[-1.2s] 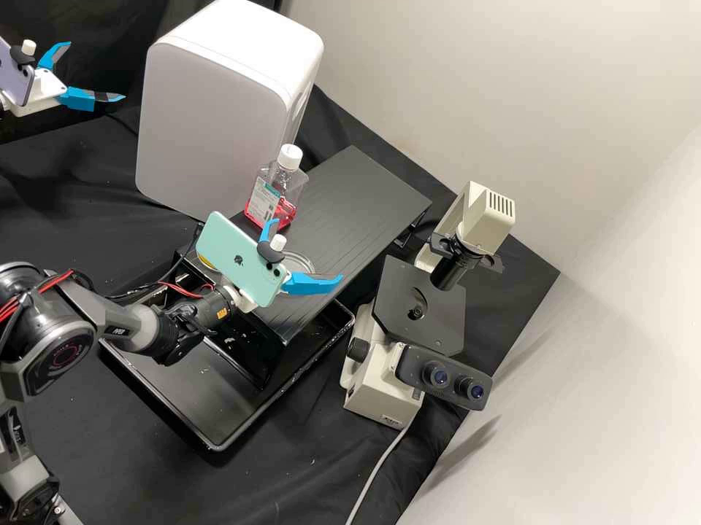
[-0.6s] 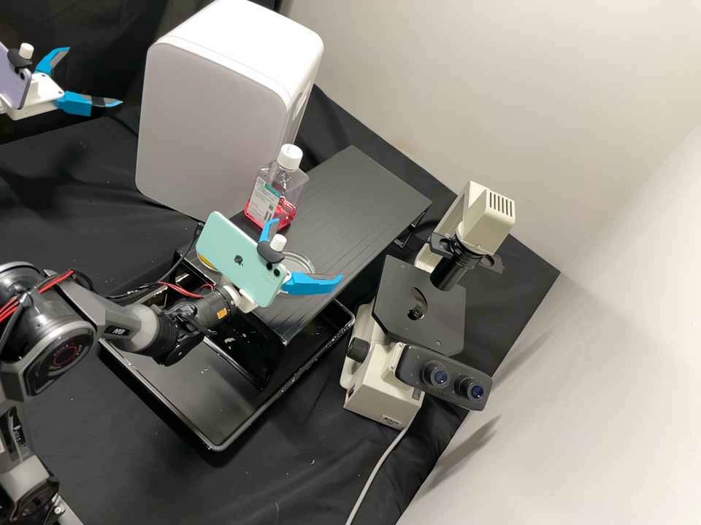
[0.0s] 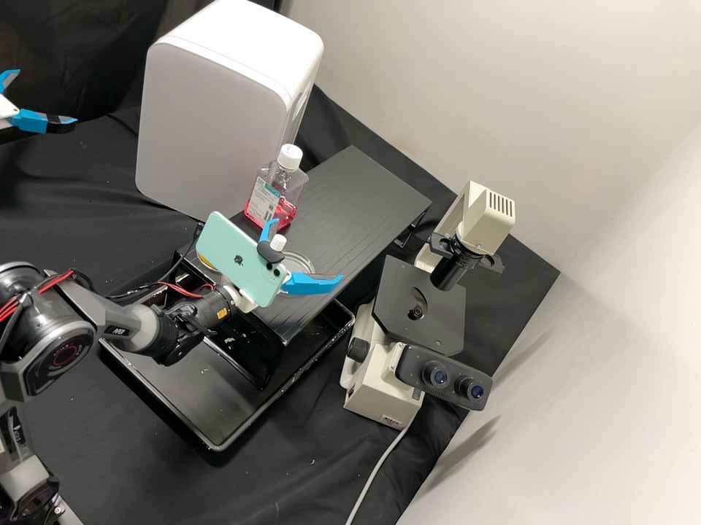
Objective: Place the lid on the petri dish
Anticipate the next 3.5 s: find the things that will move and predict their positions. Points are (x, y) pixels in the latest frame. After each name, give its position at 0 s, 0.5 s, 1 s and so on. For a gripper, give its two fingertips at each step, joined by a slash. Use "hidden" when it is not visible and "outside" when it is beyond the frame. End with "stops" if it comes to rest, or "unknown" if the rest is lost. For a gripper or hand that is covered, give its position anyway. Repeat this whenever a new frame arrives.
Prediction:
robot's left gripper: (72, 124)/(17, 79) (83, 137)/(45, 85) (104, 162)/(86, 101) (117, 173)/(102, 112) (87, 208)/(85, 139) (76, 214)/(75, 145) (70, 248)/(91, 179) (106, 246)/(119, 182)

